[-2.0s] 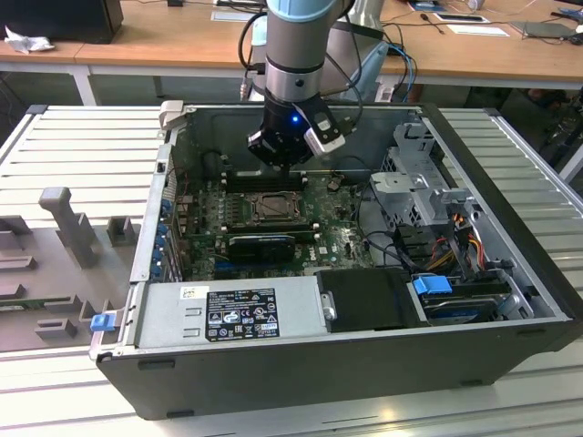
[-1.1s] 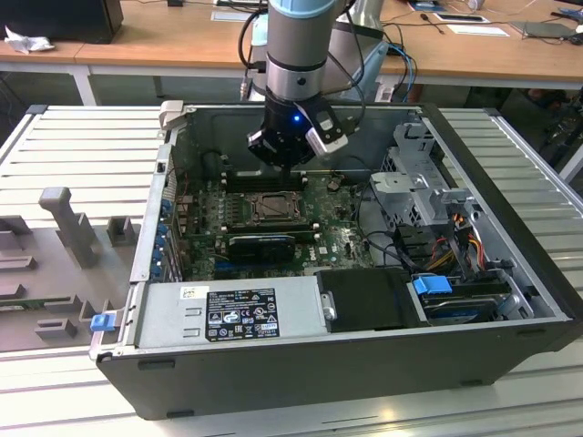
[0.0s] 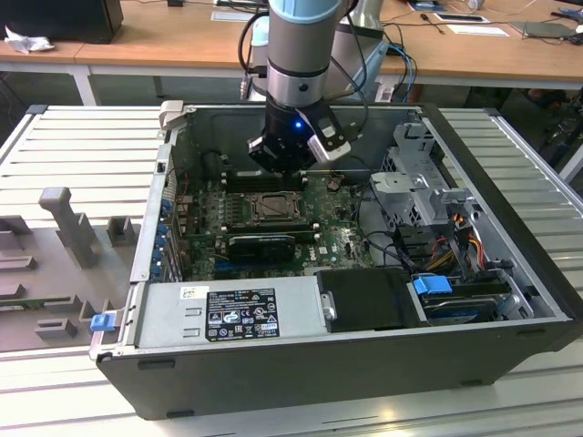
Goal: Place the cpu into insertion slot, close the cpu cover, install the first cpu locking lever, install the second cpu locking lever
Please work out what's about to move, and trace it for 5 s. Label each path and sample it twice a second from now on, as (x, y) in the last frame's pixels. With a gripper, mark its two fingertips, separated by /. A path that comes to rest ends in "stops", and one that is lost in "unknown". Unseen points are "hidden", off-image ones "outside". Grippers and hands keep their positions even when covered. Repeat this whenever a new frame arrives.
gripper: (286, 187)/(285, 187) (286, 190)/(286, 190) (286, 191)/(286, 191) (287, 199)/(287, 199) (286, 209)/(286, 209) (284, 212)/(284, 212) (273, 214)/(273, 214) (268, 215)/(268, 215) (266, 217)/(266, 217) (262, 218)/(262, 218) (257, 217)/(257, 217)

